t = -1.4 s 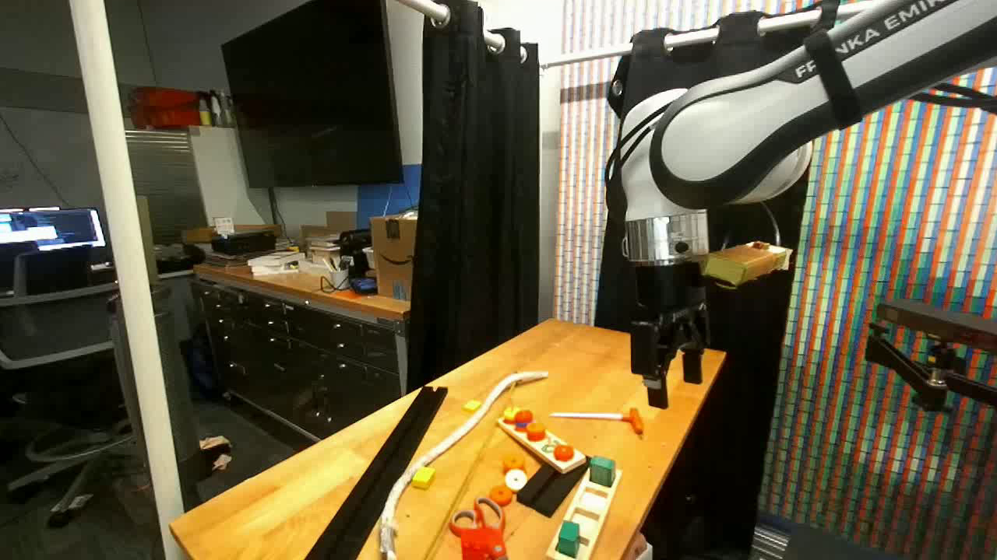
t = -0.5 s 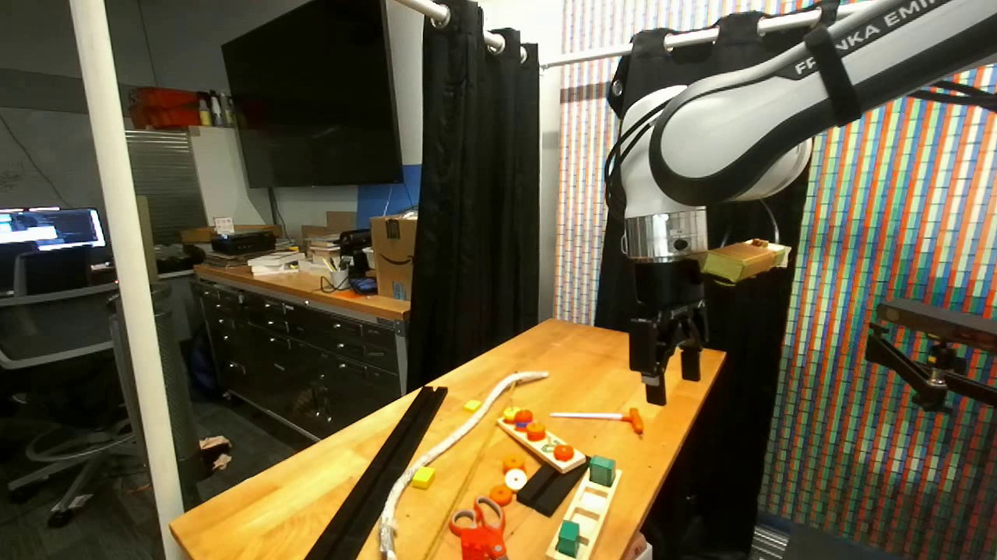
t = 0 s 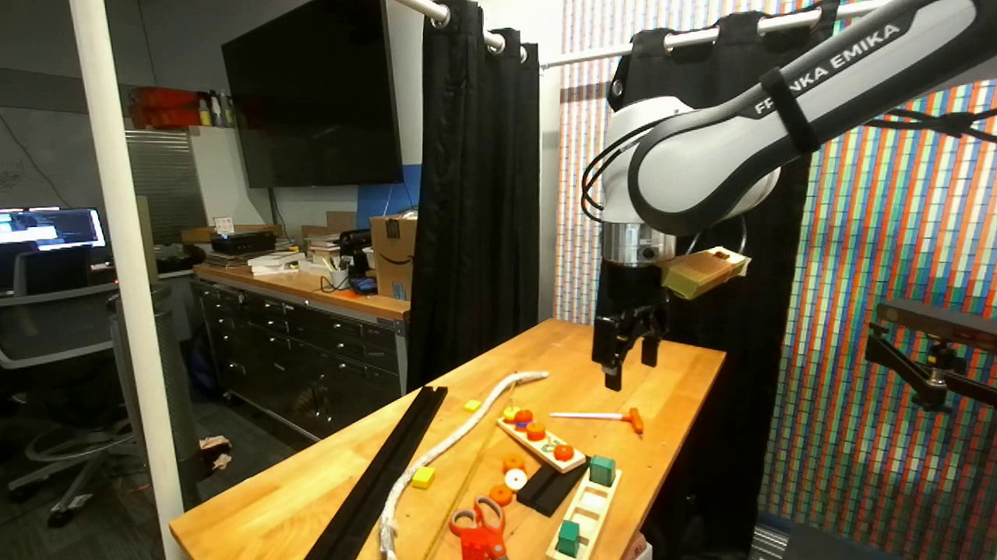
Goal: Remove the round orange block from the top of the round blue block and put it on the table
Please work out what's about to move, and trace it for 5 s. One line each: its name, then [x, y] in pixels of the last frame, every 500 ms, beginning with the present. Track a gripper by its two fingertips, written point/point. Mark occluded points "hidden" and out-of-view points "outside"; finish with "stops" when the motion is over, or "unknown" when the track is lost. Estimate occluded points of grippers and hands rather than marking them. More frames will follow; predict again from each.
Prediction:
gripper: [647, 364]/[614, 387] [574, 340]/[537, 360] [541, 353]/[505, 368] [534, 373]/[499, 385] [542, 388]/[507, 400] [549, 398]/[516, 411] [546, 402]/[512, 414] [546, 406]/[513, 417] [542, 403]/[510, 414] [532, 410]/[517, 415] [530, 409]/[517, 414]

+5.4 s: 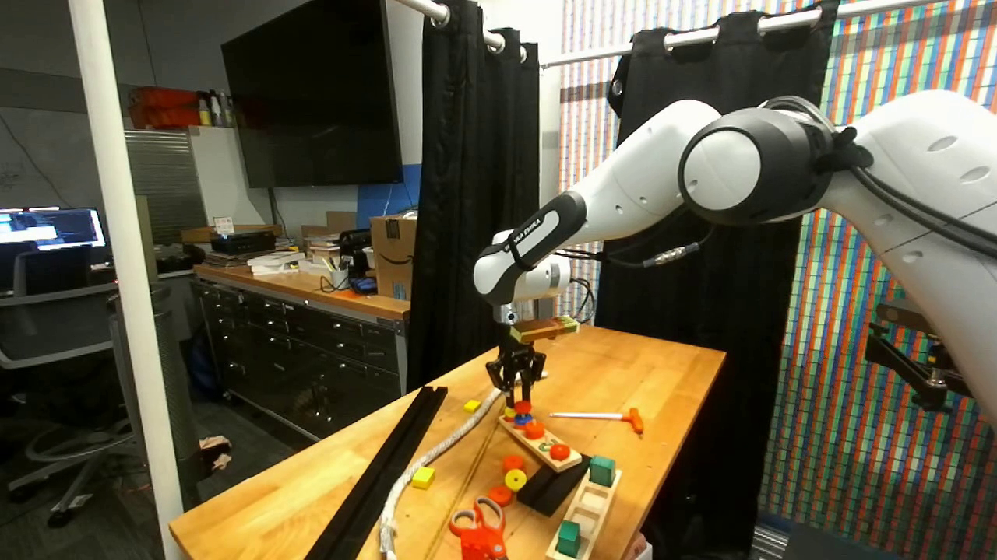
round orange block: [522, 408] [516, 408] [511, 420] [505, 438] [500, 456] [493, 459] [485, 463] stops
gripper: [526, 402]/[512, 406] [519, 394]/[504, 399] [511, 425]/[498, 431] [505, 440]/[492, 447] [501, 450]/[489, 458] [491, 451]/[479, 459] [489, 450]/[474, 460] [499, 437]/[470, 454] [527, 368]/[493, 382] [580, 325]/[535, 336] [660, 354]/[607, 369]

